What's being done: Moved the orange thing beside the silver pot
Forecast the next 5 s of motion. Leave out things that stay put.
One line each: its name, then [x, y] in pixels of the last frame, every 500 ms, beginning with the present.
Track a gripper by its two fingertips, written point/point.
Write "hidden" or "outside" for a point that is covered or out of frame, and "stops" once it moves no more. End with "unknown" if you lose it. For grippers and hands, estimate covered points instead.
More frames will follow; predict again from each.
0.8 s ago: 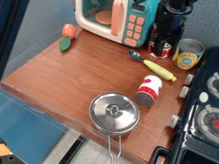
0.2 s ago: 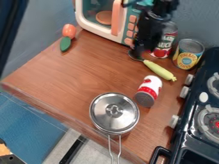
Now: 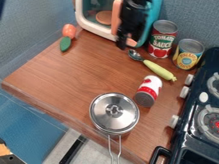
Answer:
orange toy carrot with green leaf: [68, 36] [68, 36] [68, 36] [69, 35] [70, 34] [70, 35] [72, 36] [74, 40] [76, 48] [71, 64] [65, 80]
black robot gripper: [121, 49]/[136, 41] [80, 41]/[95, 32] [56, 38]/[72, 30] [57, 44]/[73, 38] [62, 47]/[75, 43] [66, 47]/[73, 44] [70, 44]/[74, 42] [76, 40]/[81, 36] [79, 46]/[84, 43] [72, 65]/[78, 62] [65, 84]/[72, 82]

